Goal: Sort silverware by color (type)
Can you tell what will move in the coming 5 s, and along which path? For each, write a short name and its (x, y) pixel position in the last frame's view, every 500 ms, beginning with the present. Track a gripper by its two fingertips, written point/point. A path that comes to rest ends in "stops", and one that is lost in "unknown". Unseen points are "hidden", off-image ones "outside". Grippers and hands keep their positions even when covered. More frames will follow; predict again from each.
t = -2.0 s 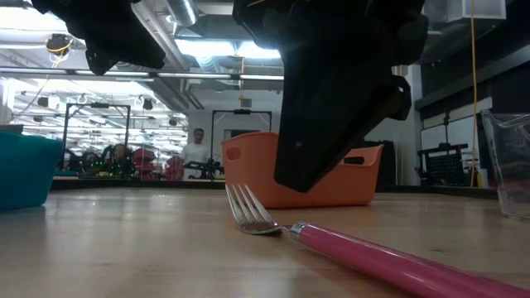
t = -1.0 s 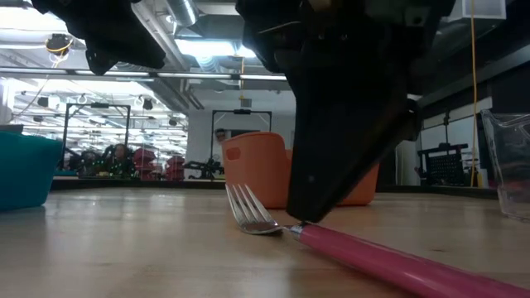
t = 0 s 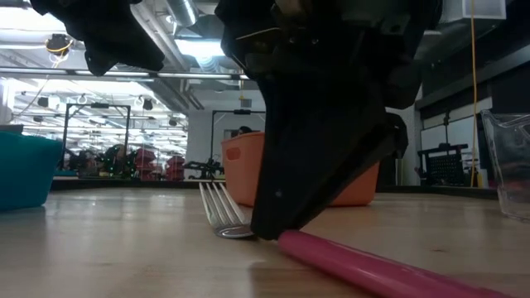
fork with pink handle: (356, 258) (362, 250) (365, 239) (367, 235) (366, 196) (362, 99) (347, 59) (313, 102) (302, 143) hidden hidden
orange plastic basket: (300, 173) (300, 173) (300, 173) (300, 173) (300, 173) (300, 173) (300, 173) (300, 173) (300, 173) (307, 173) (315, 173)
robot's left gripper: (162, 67)/(162, 61) (161, 68)/(162, 62) (161, 69)/(161, 63) (161, 69)/(161, 63) (161, 64)/(161, 59) (157, 34)/(155, 27) (164, 38)/(164, 33) (169, 45)/(169, 41) stops
robot's right gripper: (287, 275)/(298, 273) (292, 282)/(303, 279) (326, 263)/(331, 259) (326, 259)/(326, 259) (344, 195)/(344, 195) (370, 51)/(370, 52) (302, 65)/(302, 65) (277, 105)/(277, 105) (285, 143)/(285, 144) (308, 178)/(308, 177) (309, 182)/(308, 181)

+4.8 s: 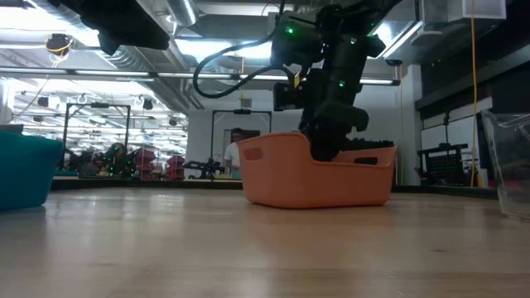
robot's right gripper: (308, 181)/(308, 181) (310, 182)/(308, 181) (301, 138)/(299, 139) (268, 71)/(272, 73) (293, 125)/(300, 128) (290, 152)/(297, 155) (288, 163)/(296, 166) (290, 187)/(298, 189) (288, 185)/(296, 188) stops

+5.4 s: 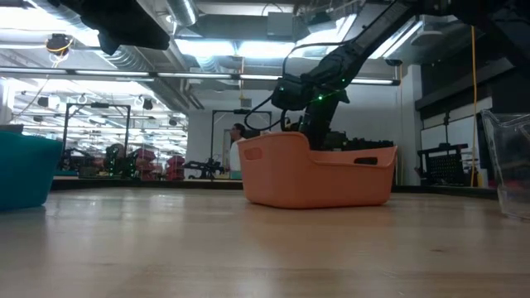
robot's right gripper: (288, 184)/(296, 187) (286, 197)/(294, 199) (288, 199)/(294, 200) (290, 199)/(290, 199) (285, 188)/(285, 188) (253, 119)/(253, 119) (258, 44)/(258, 44) outside outside outside outside

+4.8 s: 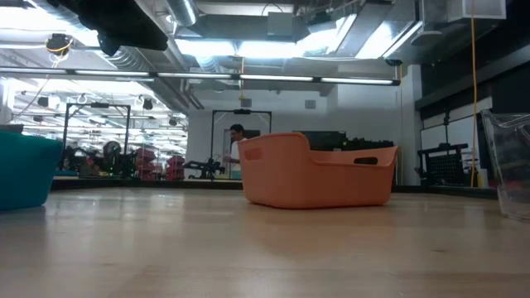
robot's left gripper: (167, 47)/(167, 42) (161, 56)/(161, 52) (158, 61)/(157, 58) stops
robot's right gripper: outside outside outside outside outside outside outside outside outside (302, 21)/(297, 22) (281, 93)/(284, 93)

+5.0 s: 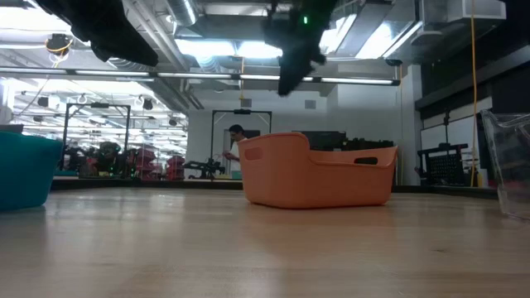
robot's right gripper: (281, 93)/(284, 93) (294, 141)/(298, 142) (302, 160)/(306, 160) (299, 168)/(303, 168) (301, 188)/(305, 188) (302, 194)/(306, 194) (281, 177)/(286, 178) (287, 179)/(292, 180) (288, 191)/(293, 191) (288, 191)/(292, 191) (288, 181)/(293, 181)

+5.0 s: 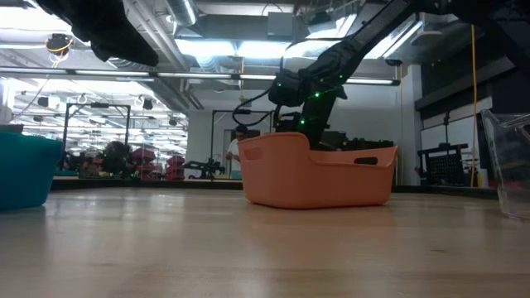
utensil with pink handle: hidden hidden hidden hidden hidden hidden (238, 102) (235, 53) (252, 11) (287, 14) (319, 61)
robot's left gripper: (157, 63)/(157, 60) (157, 63)/(157, 60) (157, 63)/(157, 60) (157, 63)/(157, 59) (157, 63)/(157, 59) (157, 63)/(157, 60) (157, 63)/(157, 60) (157, 63)/(157, 59) (152, 49)/(151, 44) (127, 3)/outside (115, 29)/(110, 23)
robot's right gripper: (288, 181)/(293, 181) (296, 184)/(301, 184) (301, 191)/(306, 190) (304, 194)/(309, 194) (304, 193)/(305, 193) (291, 186)/(291, 186) (248, 131)/(248, 131) (219, 42)/(219, 43) outside (280, 8)/(280, 8) (307, 63)/(307, 63)

